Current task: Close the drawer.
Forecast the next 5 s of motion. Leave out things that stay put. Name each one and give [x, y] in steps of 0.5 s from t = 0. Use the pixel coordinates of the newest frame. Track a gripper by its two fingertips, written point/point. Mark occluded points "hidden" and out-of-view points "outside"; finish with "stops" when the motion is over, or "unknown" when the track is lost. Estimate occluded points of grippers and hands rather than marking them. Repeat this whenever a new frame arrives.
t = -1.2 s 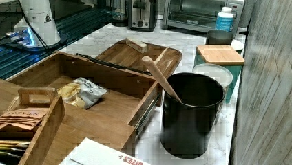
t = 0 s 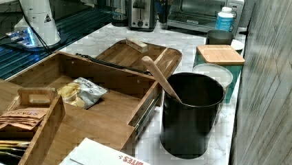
wooden drawer with black handle: [91, 93] [91, 93] [91, 93] [91, 93] [91, 93] [83, 101] [69, 115] [56, 129] [48, 137] stops
black robot gripper: [162, 23]/[164, 23] [148, 43]/[151, 43] [134, 62]/[138, 63] [128, 70]/[132, 71] [128, 69]/[131, 70] [121, 76]/[125, 77] [111, 89]/[115, 90] [99, 102]/[104, 104] [90, 112]/[95, 114] stops

